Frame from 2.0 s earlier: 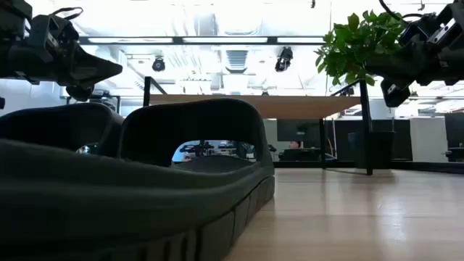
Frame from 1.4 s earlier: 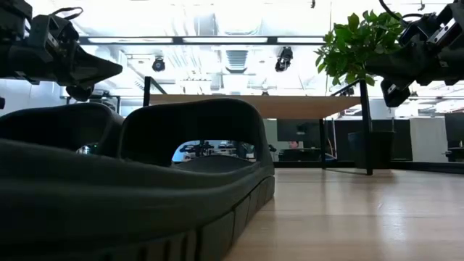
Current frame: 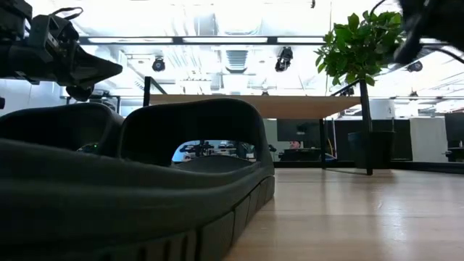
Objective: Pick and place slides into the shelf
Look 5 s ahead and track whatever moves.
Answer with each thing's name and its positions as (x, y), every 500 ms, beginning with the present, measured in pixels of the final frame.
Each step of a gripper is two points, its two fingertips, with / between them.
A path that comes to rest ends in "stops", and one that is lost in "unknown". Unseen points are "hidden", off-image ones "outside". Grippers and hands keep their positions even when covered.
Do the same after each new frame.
robot's left gripper: (120, 77)/(120, 77) (121, 73)/(121, 73) (112, 11)/(112, 11) outside (111, 3)/(111, 3) outside outside outside outside outside outside
robot's right gripper: outside outside outside outside outside outside outside outside (237, 24)/(255, 41) (212, 89)/(233, 89) (207, 100)/(223, 93)

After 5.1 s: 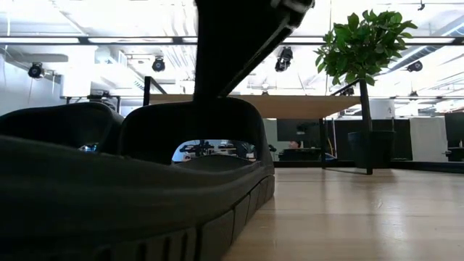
black slide sandal: (149, 181) (147, 158) (169, 82) (223, 43) (242, 10) (278, 25) (285, 49) (279, 72) (278, 75) (278, 80) (278, 80)
robot's right gripper: (204, 107)/(220, 98) (204, 131)/(217, 117) (209, 125)/(210, 124) (229, 6)/(230, 6) outside (276, 28)/(276, 27) (273, 63)/(273, 62) (266, 77)/(266, 77) (267, 86)/(268, 84) (268, 88)/(270, 82) (267, 53)/(270, 49)

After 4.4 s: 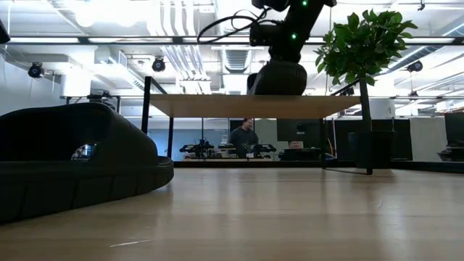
black slide sandal: (74, 161) (74, 161) (74, 161) (74, 161) (74, 161) (74, 161) (74, 161) (74, 161) (77, 162) (86, 76) (160, 36)
robot's left gripper: outside outside outside (9, 32)/outside (35, 72)/(5, 63) outside (19, 74)/outside (74, 105)/(55, 132) (117, 133)/(110, 153) (114, 91)/(114, 91) (192, 8)/(192, 8)
robot's right gripper: (268, 90)/(270, 84) (270, 70)/(272, 63) outside outside outside outside outside outside outside outside outside

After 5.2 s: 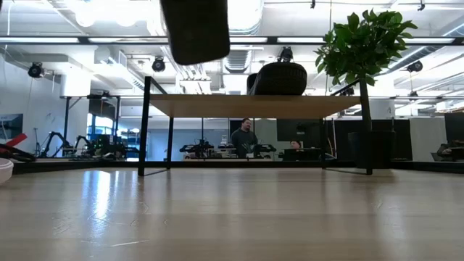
black slide sandal: (196, 26) (206, 47) (215, 68) (217, 78) stops
robot's left gripper: (201, 29)/(201, 29) (215, 65)/(215, 65) (222, 78)/(222, 78) (222, 84)/(223, 87) (225, 82)/(227, 88) (223, 73)/(225, 78) (206, 48)/(208, 52) (169, 48)/(169, 48) (136, 63)/(136, 63) (114, 66)/(114, 66) (141, 82)/(141, 82)
robot's right gripper: outside outside outside outside outside outside outside (354, 10)/(358, 12) (347, 18)/(347, 18) (350, 23)/(350, 23) (350, 23)/(350, 23)

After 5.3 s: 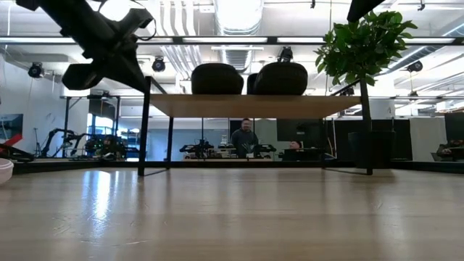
black slide sandal: (217, 80) (217, 81) (217, 81) (217, 81) (217, 81) (218, 81) (221, 80) (225, 81) stops
robot's left gripper: (148, 89)/(148, 89) (149, 28)/(149, 28) (174, 30)/(174, 30) (175, 58)/(175, 58) (186, 76)/(186, 76) (189, 88)/(189, 88) (197, 91)/(197, 91) (201, 93)/(201, 93) (176, 47)/(176, 47) outside (78, 32)/(72, 25)
robot's right gripper: (351, 23)/(351, 23) (367, 35)/(367, 35) (324, 66)/(324, 66) (308, 98)/(308, 98) (300, 99)/(300, 99) (294, 98)/(294, 98) (294, 97)/(294, 97) (310, 88)/(310, 88) (308, 65)/(308, 65) (300, 43)/(300, 43) (306, 30)/(306, 30)

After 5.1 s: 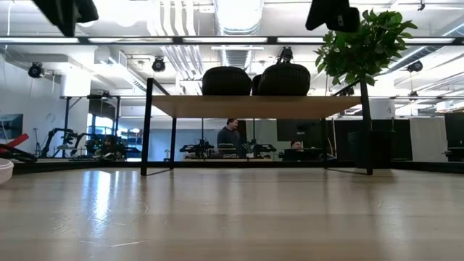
pink slide sandal: (3, 170) (3, 170) (3, 170) (3, 170) hidden hidden hidden hidden hidden (4, 160) (16, 146)
robot's left gripper: (67, 33)/(57, 22) outside outside outside outside outside outside outside outside outside outside
robot's right gripper: (309, 30)/(309, 30) (333, 6)/(333, 10) outside/(340, 7) outside/(338, 8) outside/(337, 9) outside/(337, 7) outside outside/(357, 3) stops

